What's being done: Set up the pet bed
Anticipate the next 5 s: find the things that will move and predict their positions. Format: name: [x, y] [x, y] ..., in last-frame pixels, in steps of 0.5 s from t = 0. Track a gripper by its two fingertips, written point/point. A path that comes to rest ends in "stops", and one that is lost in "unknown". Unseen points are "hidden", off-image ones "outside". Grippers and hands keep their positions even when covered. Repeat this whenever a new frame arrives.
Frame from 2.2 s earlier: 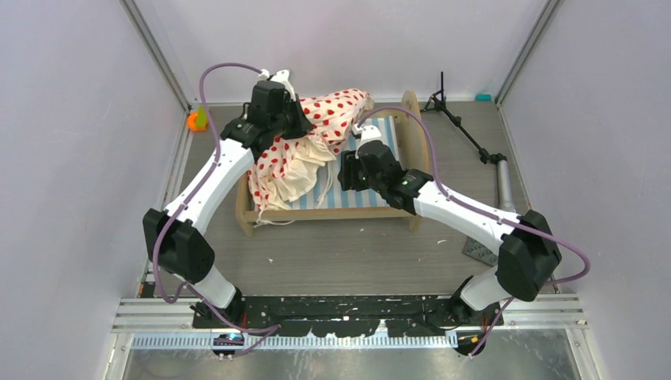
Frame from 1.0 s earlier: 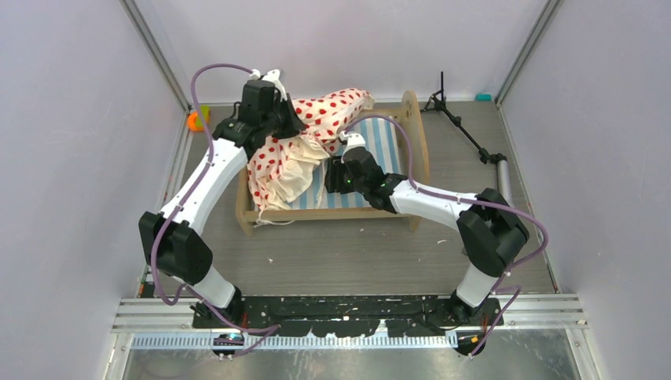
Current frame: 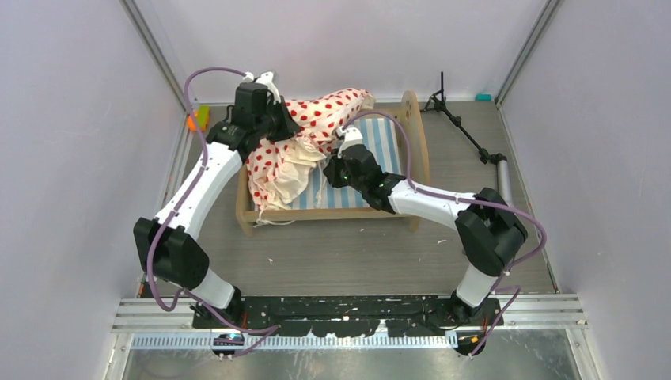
robot's left gripper: [298, 129]/[299, 129] [307, 131]/[308, 131] [333, 144]/[334, 144] [346, 153]/[347, 154] stops
robot's right gripper: [325, 171]/[327, 170] [345, 165]/[346, 165] [362, 171]/[363, 171] [391, 181]/[392, 180] [394, 182]/[394, 182] [394, 177]/[395, 177] [392, 180]/[392, 180] [390, 186]/[391, 186] [391, 190]/[391, 189] [388, 185]/[400, 182] [362, 188]/[368, 186]

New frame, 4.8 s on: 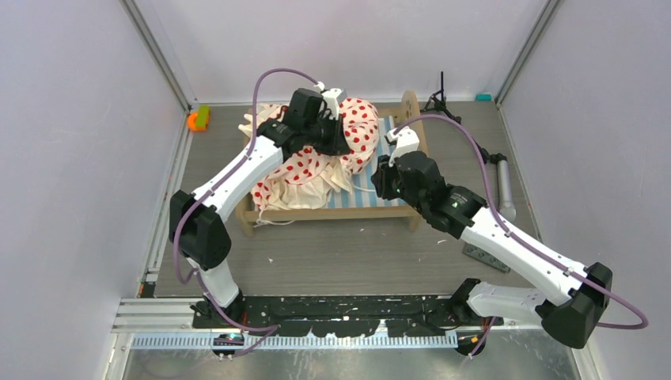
robot's right gripper: [373, 178]/[381, 176] [351, 197]/[358, 195] [347, 194]/[357, 193] [344, 182]/[355, 182] [349, 176]/[350, 176] [356, 180]/[356, 180] [353, 185]/[353, 185] [351, 195]/[351, 195] [354, 201]/[358, 200] [381, 206]/[395, 202] [373, 197]/[387, 191]

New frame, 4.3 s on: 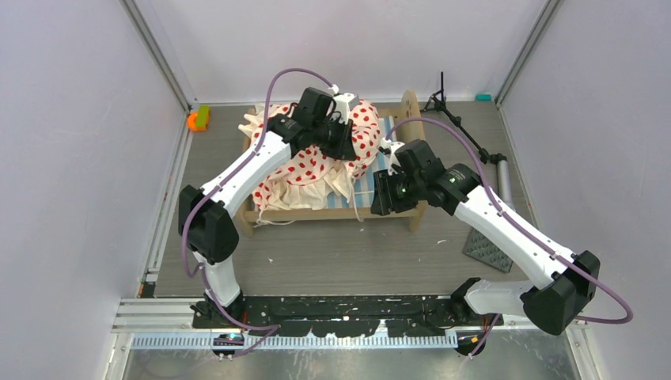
robot's right gripper: [373, 210]/[386, 206] [379, 197]/[393, 192] [371, 199]/[387, 191] [373, 196]/[391, 183] [380, 209]/[384, 187] [383, 214]/[385, 192] [381, 218]/[381, 202] [380, 223]/[379, 208] [377, 220]/[377, 201] [376, 225]/[376, 206] [374, 225]/[373, 211]

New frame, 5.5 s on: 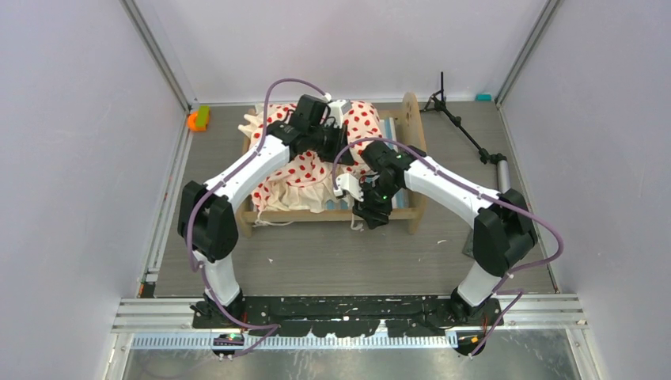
robot's left gripper: [352, 162]/[353, 162] [354, 164]/[355, 165] [357, 166]/[357, 166] [359, 171]/[360, 171] [360, 173]/[361, 173] stops
robot's right gripper: [371, 229]/[370, 215] [370, 228]/[369, 213] [370, 226]/[369, 210] [370, 228]/[369, 214] [366, 216]/[369, 198] [368, 196]/[383, 178] [379, 216]/[390, 193] [376, 219]/[378, 196] [373, 233]/[374, 212] [370, 233]/[371, 215] [368, 234]/[369, 216]

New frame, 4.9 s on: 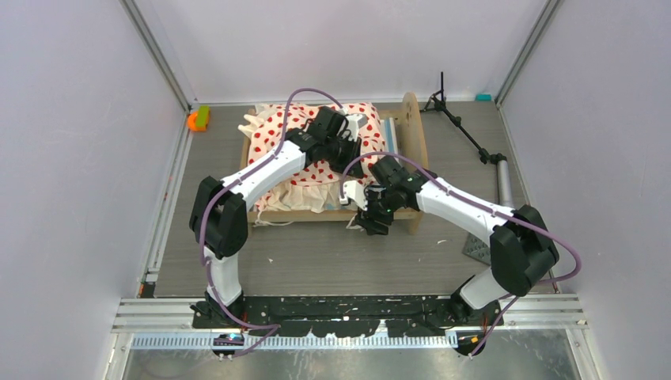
robot's right gripper: [368, 234]/[369, 216] [369, 221]/[371, 198] [373, 226]/[375, 206] [374, 230]/[374, 209] [376, 222]/[377, 201] [375, 232]/[376, 211] [368, 240]/[368, 220] [364, 241]/[365, 221] [366, 220]/[371, 195] [370, 229]/[374, 206] [369, 236]/[369, 216]

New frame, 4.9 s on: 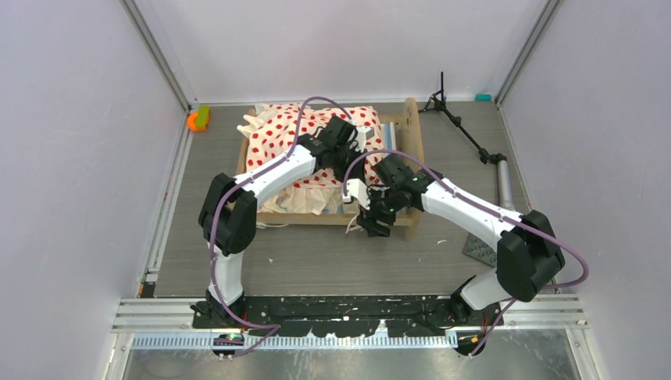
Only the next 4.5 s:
robot's right gripper: [369, 236]/[370, 215] [366, 237]/[367, 219] [361, 235]/[363, 217] [366, 234]/[368, 215] [366, 238]/[367, 221] [360, 242]/[360, 228] [361, 226]/[364, 206] [374, 227]/[379, 210] [371, 236]/[376, 218] [376, 234]/[381, 214]

